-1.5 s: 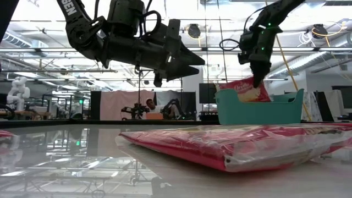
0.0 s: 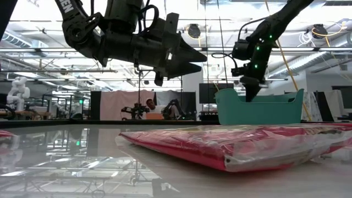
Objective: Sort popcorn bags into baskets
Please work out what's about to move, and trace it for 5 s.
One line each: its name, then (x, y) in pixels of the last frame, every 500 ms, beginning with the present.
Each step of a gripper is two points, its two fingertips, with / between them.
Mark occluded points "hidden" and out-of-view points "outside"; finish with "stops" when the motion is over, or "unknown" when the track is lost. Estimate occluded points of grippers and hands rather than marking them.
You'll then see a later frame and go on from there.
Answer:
red popcorn bag: (240, 145) (240, 145) (240, 145) (240, 145) (240, 145) (239, 143) (234, 135) (209, 133) (190, 133) (193, 132) (194, 123)
robot's left gripper: (202, 69)/(207, 60) (203, 69)/(208, 60) (203, 61)/(207, 46) (193, 74)/(197, 54) (197, 92)/(194, 71) (203, 97)/(198, 83) (204, 133)/(196, 132) (171, 119)/(170, 118) (178, 113)/(175, 110) (186, 140)/(182, 137) (184, 114)/(184, 114)
robot's right gripper: (248, 99)/(249, 99) (244, 72)/(244, 72) (252, 76)/(252, 77) (262, 66)/(261, 68) (282, 89)/(278, 91) (288, 74)/(284, 77) (317, 47)/(310, 52) (306, 50)/(299, 54) (301, 53)/(295, 57) (302, 54)/(296, 58) (277, 65)/(274, 68)

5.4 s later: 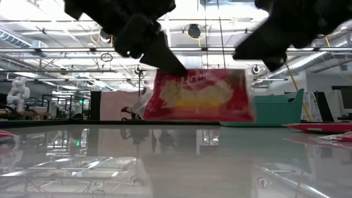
red popcorn bag: (198, 96) (203, 79) (209, 84) (217, 90) (241, 78) (265, 66) (249, 53) (244, 68) (244, 84) (244, 95) (245, 99)
robot's left gripper: (186, 72)/(186, 72) (187, 57)/(187, 57) (190, 65)/(190, 66) (197, 66)/(198, 66) (189, 72)/(196, 72) (190, 79)/(196, 79) (196, 77)/(202, 75) (202, 66)/(208, 62) (206, 59)/(211, 53) stops
robot's right gripper: (239, 50)/(237, 56) (229, 38)/(229, 50) (236, 56)/(233, 68) (236, 76)/(236, 77) (257, 74)/(257, 75) (281, 47)/(280, 47) (262, 29)/(262, 29) (254, 55)/(254, 56) (250, 70)/(251, 70) (250, 83)/(254, 83) (255, 85)/(258, 83)

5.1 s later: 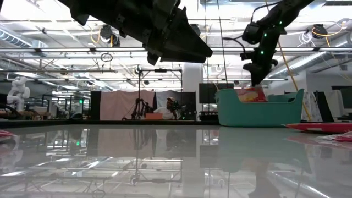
red popcorn bag: (3, 135) (3, 135) (3, 135) (3, 135) (3, 135) (5, 133) (15, 120) (25, 108) (69, 66) (113, 24) (126, 15)
robot's left gripper: (206, 59)/(211, 54) (206, 59)/(211, 53) (205, 58)/(210, 52) (146, 89)/(148, 85) (43, 93)/(8, 75) (19, 117)/outside outside (72, 94)/(71, 94) outside outside outside
robot's right gripper: (254, 82)/(258, 80) (246, 76)/(251, 77) (245, 72)/(247, 73) (254, 41)/(254, 46) (257, 27)/(251, 32) (262, 25)/(253, 31) (269, 21)/(258, 28) (262, 0)/(252, 10) (243, 18)/(234, 26) outside/(189, 0) outside

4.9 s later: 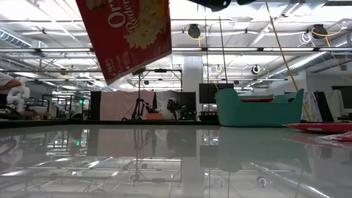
red popcorn bag: (127, 18) (125, 7) (146, 15) (186, 12) (205, 6) (205, 0) (203, 0) (205, 3) (206, 0) (208, 0) (197, 18)
robot's left gripper: outside outside outside outside outside (190, 9)/outside outside (170, 16)/(177, 7) outside (190, 10)/(193, 3) (185, 19)/(185, 19)
robot's right gripper: outside outside/(164, 2) (172, 4)/(171, 5) (217, 7)/(217, 8) (229, 6)/(228, 7) outside outside outside outside outside outside

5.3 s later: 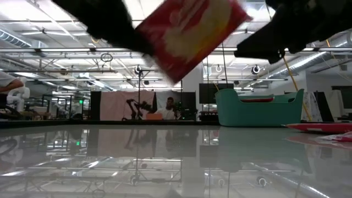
red popcorn bag: (190, 29) (165, 77) (159, 87) (156, 92) (158, 99) (162, 102) (167, 100) (169, 99) (197, 89) (223, 68) (237, 45)
robot's left gripper: (157, 52)/(156, 51) (119, 86)/(119, 86) (110, 95)/(110, 95) (110, 99)/(110, 99) (116, 97)/(115, 97) (124, 92)/(121, 91) (127, 87)/(126, 87) (133, 83)/(133, 83) (142, 78)/(141, 76) (153, 67)/(155, 64) (165, 51)/(169, 45)
robot's right gripper: (241, 46)/(238, 51) outside (197, 21)/(197, 29) (183, 62)/(183, 66) (175, 62)/(175, 64) (189, 59)/(189, 59) (196, 65)/(194, 68) (199, 82)/(198, 83) (220, 75)/(220, 75) (240, 49)/(240, 49) (254, 26)/(254, 26)

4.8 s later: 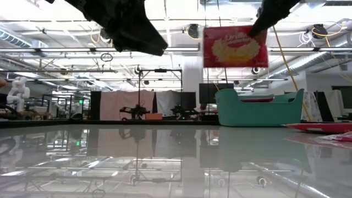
red popcorn bag: (235, 47) (239, 43) (242, 73) (245, 87) (253, 99) stops
robot's left gripper: (163, 54)/(166, 48) (165, 51)/(169, 44) (164, 48)/(167, 41) (163, 45)/(165, 38) (163, 45)/(165, 37) (162, 44)/(164, 36) (161, 43)/(163, 34) (162, 41)/(164, 32) (162, 41)/(164, 31) (164, 33)/(166, 22) (165, 33)/(168, 22)
robot's right gripper: (251, 33)/(251, 33) (251, 30)/(251, 30) (250, 60)/(250, 60) (252, 74)/(252, 74) (253, 82)/(255, 82) (250, 82)/(252, 82) (253, 94)/(253, 94) (250, 92)/(251, 92) (252, 66)/(252, 66) (286, 77)/(285, 77) (316, 109)/(315, 110)

